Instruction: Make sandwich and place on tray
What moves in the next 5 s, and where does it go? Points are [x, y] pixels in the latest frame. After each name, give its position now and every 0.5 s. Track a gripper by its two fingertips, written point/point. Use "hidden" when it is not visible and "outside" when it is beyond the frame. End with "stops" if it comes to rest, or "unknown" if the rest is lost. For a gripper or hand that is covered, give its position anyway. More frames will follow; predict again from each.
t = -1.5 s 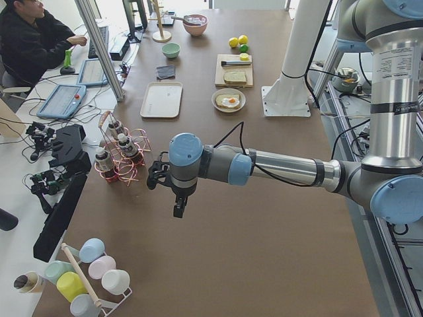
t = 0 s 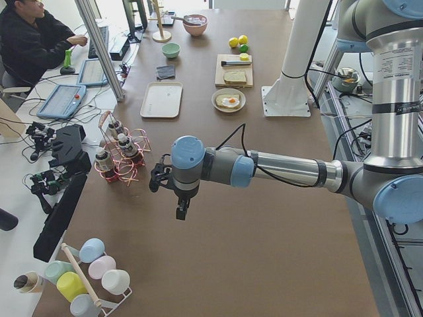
robot's left gripper: [183, 216]/[189, 192] [183, 216]/[189, 193] [183, 216]/[189, 192] [183, 215]/[188, 192] [182, 214]/[188, 191] [181, 212]/[187, 189] [178, 210]/[185, 187] [178, 209]/[185, 187] [176, 201]/[184, 179] [175, 173]/[183, 153] [178, 147]/[182, 129]
robot's right gripper: [205, 4]/outside [205, 4]/outside [205, 4]/outside [205, 4]/[205, 0] [205, 4]/[205, 0] [205, 4]/outside [204, 4]/outside [204, 3]/outside [202, 3]/outside [200, 6]/[198, 3] [195, 14]/[194, 11]

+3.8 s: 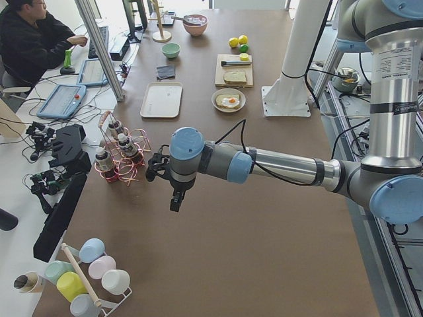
robot's left gripper: [177, 207]/[184, 185] [174, 184]/[182, 164] [177, 155]/[182, 136] [180, 138]/[182, 120] [185, 129]/[186, 112] [188, 124]/[189, 108] stops
robot's right gripper: [203, 3]/outside [201, 4]/[199, 1] [196, 9]/[195, 6] [194, 23]/[194, 21] [199, 35]/[199, 34] [212, 46]/[212, 45] [224, 60]/[224, 58] [229, 66]/[229, 63] [232, 71]/[232, 68] [233, 76]/[232, 73] [233, 77]/[233, 75]

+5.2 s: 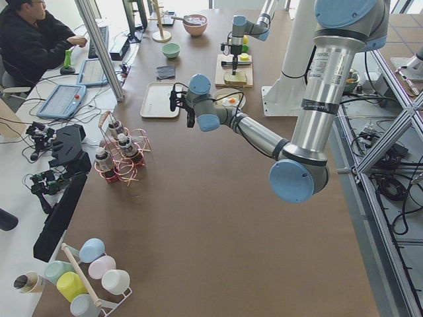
plain bread slice: [235, 77] [234, 76] [232, 79] [229, 86] [226, 92] [226, 95] stops
robot's left gripper: [189, 125]/[189, 108] [189, 125]/[189, 109] [188, 126]/[189, 110] [187, 128]/[188, 112] [187, 129]/[188, 113] [187, 130]/[187, 113] [187, 130]/[187, 114] [189, 125]/[190, 109] [201, 117]/[201, 102] [216, 114]/[216, 101] [225, 111]/[225, 105]
robot's right gripper: [233, 76]/[233, 75] [232, 75]/[232, 74] [232, 71]/[232, 71] [228, 77]/[228, 77] [225, 88]/[225, 88] [224, 93]/[224, 93] [224, 92]/[225, 91] [218, 82]/[220, 81] [208, 66]/[212, 65] [205, 56]/[208, 55] [205, 53]/[209, 53]

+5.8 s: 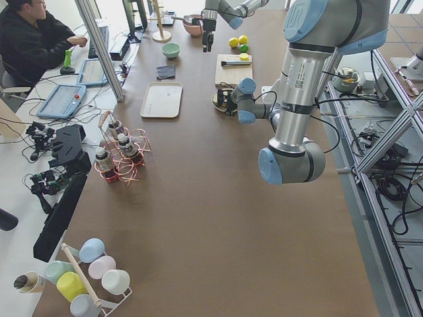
plain bread slice: [226, 97] [225, 97] [224, 97] [218, 94] [208, 89] [193, 86] [181, 88] [169, 90] [161, 92] [161, 94] [161, 96]
round white plate: [229, 100] [227, 100] [226, 100] [221, 97] [211, 91] [196, 88] [184, 90] [171, 92] [164, 94] [164, 96] [163, 98]
bread slice with fried egg: [228, 101] [227, 101] [226, 100] [220, 97] [210, 92] [195, 89] [183, 91] [171, 93] [163, 95] [163, 97] [163, 99]
robot's left gripper: [226, 113]/[226, 108] [226, 114]/[226, 110] [225, 113]/[225, 112] [224, 109]/[224, 108] [212, 104]/[212, 103] [197, 99]/[197, 98] [183, 102]/[183, 102] [173, 104]/[173, 104] [167, 106]/[167, 105] [167, 108]/[167, 107] [167, 109]/[167, 105]
robot's right gripper: [205, 54]/[208, 53] [205, 54]/[208, 53] [204, 54]/[208, 53] [204, 54]/[208, 53] [205, 52]/[209, 52] [204, 50]/[207, 50] [202, 48]/[204, 49] [200, 49]/[202, 50] stops

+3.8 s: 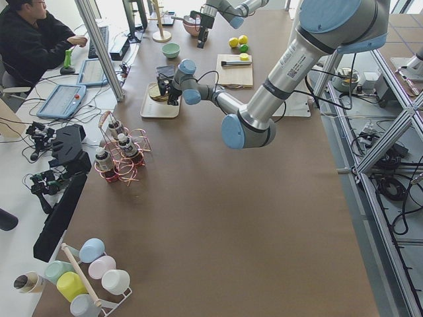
robot's left gripper: [169, 105]/[169, 104] [167, 107]/[167, 107] [167, 108]/[167, 107] [168, 110]/[165, 101] [165, 108]/[163, 97] [168, 112]/[166, 98] [176, 112]/[173, 97] [174, 114]/[173, 99] [169, 143]/[170, 125] [167, 186]/[173, 164] [178, 217]/[183, 193]
robot's right gripper: [198, 49]/[201, 50] [198, 50]/[200, 50] [198, 50]/[200, 50] [198, 50]/[200, 50] [197, 49]/[200, 50] [195, 47]/[197, 47] [191, 39]/[194, 37] [192, 24]/[194, 21] [200, 10]/[200, 3] [211, 1]/outside outside

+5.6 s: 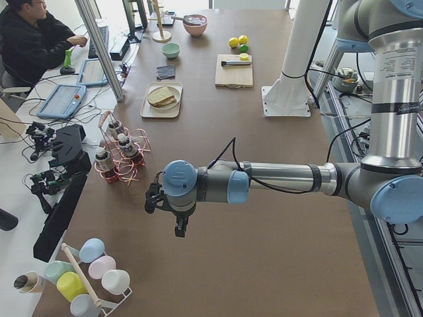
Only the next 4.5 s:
robot's left gripper: [183, 230]/[188, 205] [184, 234]/[189, 209] [182, 231]/[187, 206] [181, 230]/[186, 205] [179, 228]/[184, 204] [176, 227]/[181, 202] [174, 225]/[179, 200] [173, 224]/[179, 200] stops

